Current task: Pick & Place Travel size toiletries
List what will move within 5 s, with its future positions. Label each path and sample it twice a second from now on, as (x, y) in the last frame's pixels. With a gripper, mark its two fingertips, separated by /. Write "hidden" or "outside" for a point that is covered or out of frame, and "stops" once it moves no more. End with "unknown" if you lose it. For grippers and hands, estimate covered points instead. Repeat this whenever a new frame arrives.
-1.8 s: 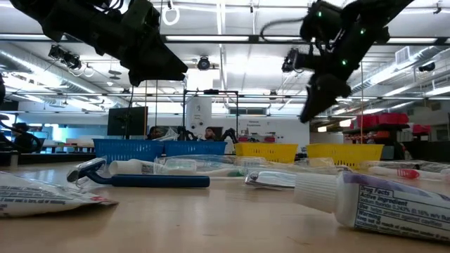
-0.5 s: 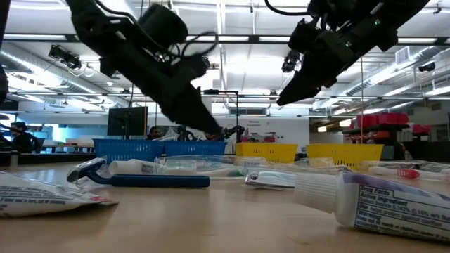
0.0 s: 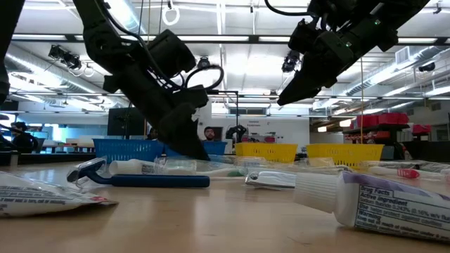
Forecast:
wrapped light-blue toothbrush: (210, 163) (204, 164) (164, 127) (143, 108) (144, 124) (141, 134) stops
robot's left gripper: (205, 166)/(208, 166) (193, 172)/(193, 172) (153, 127)/(154, 127) (135, 111)/(137, 112) (141, 128)/(142, 129) (137, 137)/(138, 138) (130, 138)/(134, 142) (157, 108)/(161, 109) (178, 95)/(179, 93) (195, 94)/(197, 92) (200, 88)/(202, 84)
robot's right gripper: (281, 98)/(279, 103) (281, 99)/(279, 103) (281, 98)/(279, 103) (281, 98)/(279, 103) (281, 98)/(279, 104) (282, 99)/(280, 104) (283, 101)/(281, 105) (284, 113)/(279, 119) (271, 137)/(263, 141) (257, 147)/(248, 149) (266, 160)/(255, 161)

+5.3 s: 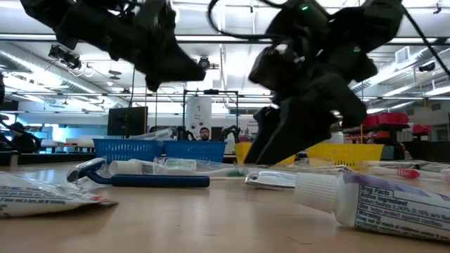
flat white packet: (325, 169) (325, 169) (325, 169) (325, 169) (320, 169) (283, 146) (237, 103) (219, 73) (219, 69) (219, 70) (208, 96)
robot's left gripper: (205, 75)/(206, 71) (192, 74)/(192, 70) (184, 85)/(185, 82) (185, 84)/(186, 80) (187, 81)/(188, 77) (186, 81)/(187, 76) (189, 81)/(191, 72) (215, 77)/(218, 67) (220, 65)/(224, 56) (220, 65)/(222, 62) (208, 90)/(211, 88)
robot's right gripper: (261, 169)/(249, 167) (256, 166)/(244, 163) (318, 145)/(307, 144) (339, 177)/(330, 173) (336, 176)/(332, 174) (296, 161)/(294, 160) (235, 105)/(234, 104) (219, 77)/(219, 79) (217, 74)/(217, 76) (217, 73)/(217, 76) (232, 105)/(240, 106)

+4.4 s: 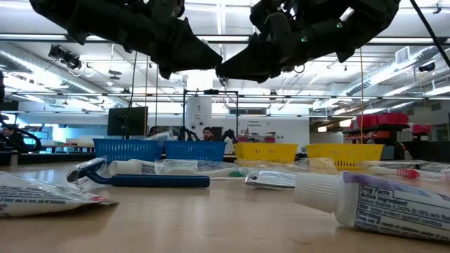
flat white packet: (221, 65) (210, 91) (198, 117) hidden hidden hidden hidden hidden hidden hidden hidden
robot's left gripper: (220, 65)/(222, 62) (209, 82)/(212, 80) (200, 118)/(202, 118) (192, 148)/(194, 149) (186, 149)/(190, 152) (192, 141)/(196, 143) (207, 88)/(208, 84) (192, 68)/(195, 62) (187, 69)/(190, 63) (158, 99)/(165, 92) (124, 165)/(134, 168)
robot's right gripper: (217, 72)/(217, 74) (229, 101)/(235, 100) (233, 109)/(241, 111) (238, 116)/(244, 117) (246, 126)/(249, 128) (246, 124)/(249, 128) (250, 126)/(250, 128) (279, 150)/(273, 147) (327, 151)/(318, 150) (275, 83)/(271, 100) (269, 81)/(267, 96)

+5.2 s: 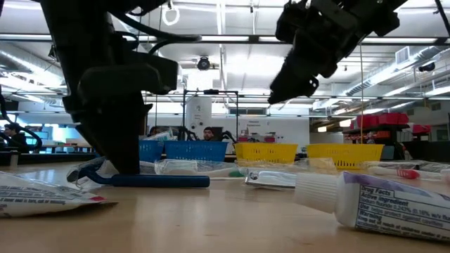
small white toothpaste tube: (143, 168) (153, 167) (184, 143) (221, 112) (229, 105) (229, 107) (231, 108) (233, 112) (238, 118) (248, 134) (267, 139)
robot's left gripper: (125, 178)/(134, 183) (131, 177)/(134, 180) (170, 134)/(173, 135) (204, 124)/(211, 120) (216, 118)/(225, 112) (217, 120)/(227, 114) (223, 118)/(233, 111) (224, 120)/(235, 113) (226, 123)/(238, 114) (227, 120)/(237, 113) (187, 78)/(193, 75)
robot's right gripper: (272, 90)/(270, 102) (265, 116)/(257, 123) (238, 118)/(226, 113) (237, 120)/(222, 104) (235, 118)/(224, 107) (233, 116)/(226, 109) (237, 123)/(232, 118) (236, 125)/(233, 121) (244, 134)/(240, 131) (254, 146)/(253, 143) (273, 152)/(273, 149)

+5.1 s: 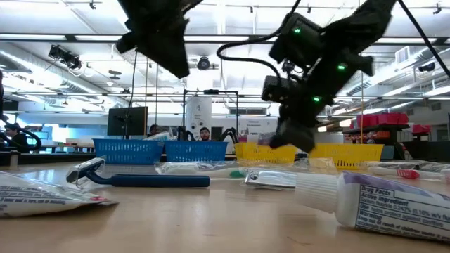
blue disposable razor: (138, 178) (138, 178) (138, 178) (138, 178) (139, 178) (143, 178) (147, 178) (160, 174) (206, 155) (236, 138) (244, 133)
robot's left gripper: (181, 77)/(186, 75) (173, 93)/(178, 92) (180, 92)/(185, 91) (201, 76)/(205, 73) (187, 73)/(189, 65) (158, 162)/(152, 166) (134, 188)/(126, 193) (162, 182)/(160, 183) (214, 155)/(215, 155) (245, 138)/(247, 137) (250, 136)/(253, 134)
robot's right gripper: (270, 145)/(271, 142) (255, 123)/(256, 122) (260, 148)/(262, 147) (257, 148)/(263, 146) (242, 99)/(247, 102) (267, 83)/(256, 95) (286, 90)/(271, 103) (291, 86)/(268, 101) (279, 133)/(262, 135) (277, 135)/(263, 135) (271, 134)/(267, 134)

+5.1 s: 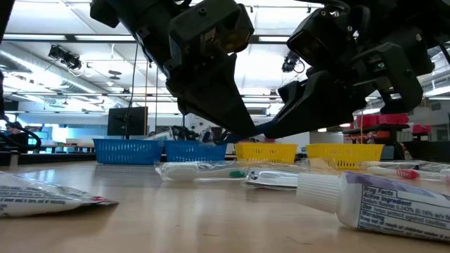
blue disposable razor: (245, 133) (245, 133) (245, 133) (250, 140) (280, 122) (327, 118) (340, 136) hidden hidden hidden hidden
robot's left gripper: (250, 136)/(253, 134) (250, 136)/(253, 135) (250, 137)/(253, 134) (247, 137)/(256, 132) (223, 56)/(230, 45) (223, 53)/(230, 43) (225, 51)/(232, 41) (225, 51)/(232, 41) (225, 51)/(232, 40) (223, 91)/(229, 83) (232, 161)/(240, 162)
robot's right gripper: (271, 134)/(267, 134) (270, 134)/(267, 134) (271, 135)/(268, 135) (275, 141)/(273, 142) (307, 116)/(307, 116) (342, 112)/(344, 112) (349, 140)/(350, 140) (347, 142)/(351, 137) (302, 107)/(307, 111) (299, 94)/(297, 104) (325, 110)/(318, 123)

